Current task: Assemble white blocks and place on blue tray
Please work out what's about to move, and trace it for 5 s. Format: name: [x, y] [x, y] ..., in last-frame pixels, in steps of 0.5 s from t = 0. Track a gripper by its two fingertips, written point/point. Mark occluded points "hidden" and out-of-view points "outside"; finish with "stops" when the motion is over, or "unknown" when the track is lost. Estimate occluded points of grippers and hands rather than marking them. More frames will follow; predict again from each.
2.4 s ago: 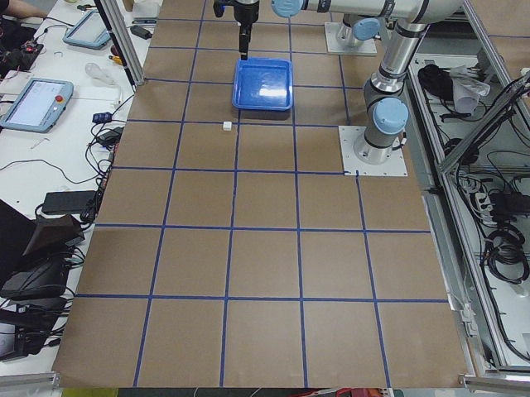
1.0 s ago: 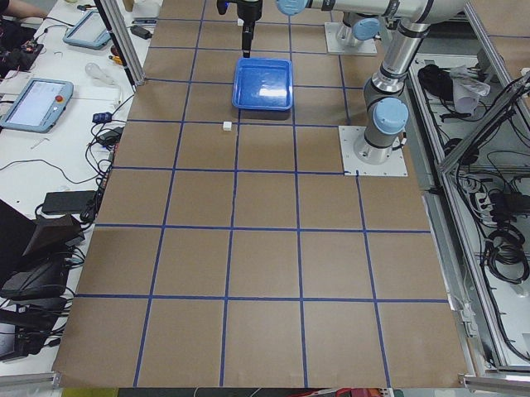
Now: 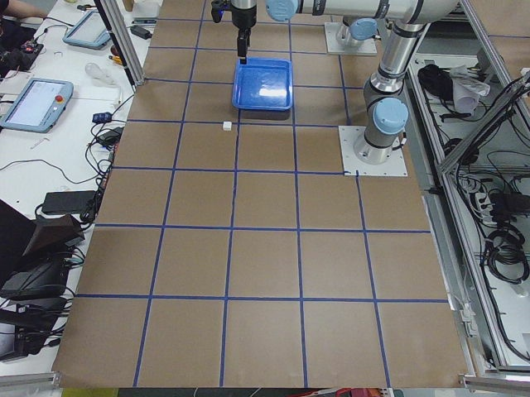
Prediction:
small white block: [227, 126] [227, 126] [227, 126] [227, 126] [227, 126] [227, 126] [232, 109] [240, 85] [247, 74] [253, 78] [258, 82]
robot's left gripper: [244, 65]/[247, 48] [229, 85]/[233, 69] [218, 114]/[223, 98] [221, 125]/[225, 110] [227, 133]/[230, 119] [227, 131]/[229, 125] [227, 116]/[229, 110] [239, 84]/[240, 78] [252, 73]/[252, 68] [262, 80]/[261, 75] [263, 85]/[262, 80]
robot's right gripper: outside outside [261, 1]/outside [255, 5]/[241, 1] [247, 11]/[231, 7] [248, 17]/[232, 15] [250, 18]/[235, 17] [251, 20]/[235, 20] [249, 22]/[238, 22] [246, 20]/[240, 20] [246, 11]/[240, 10]

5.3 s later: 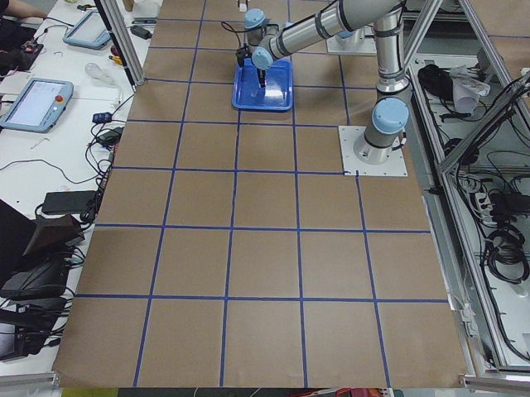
robot's right gripper: [246, 8]/[240, 8] [247, 17]/[240, 17] [251, 33]/[244, 33] [258, 57]/[251, 58] [260, 62]/[254, 63] [258, 66]/[252, 67] [259, 70]/[252, 71] [261, 73]/[254, 74] [262, 74]/[255, 75] stops

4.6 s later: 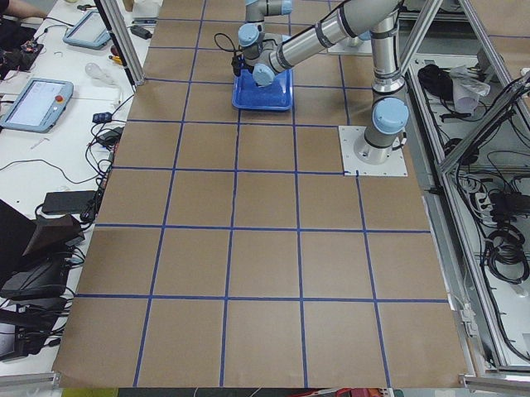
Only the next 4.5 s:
robot's left gripper: [261, 85]/[261, 85] [261, 85]/[261, 85] [260, 83]/[260, 83] [254, 83]/[254, 83] [242, 76]/[242, 76] [240, 66]/[240, 66] [244, 66]/[244, 66] [245, 61]/[245, 61] [247, 58]/[248, 56] [235, 64]/[238, 49]
robot's right gripper: [263, 76]/[257, 77] [267, 77]/[256, 78] [266, 71]/[249, 73] [257, 42]/[238, 44] [261, 3]/[242, 6] outside outside outside outside outside

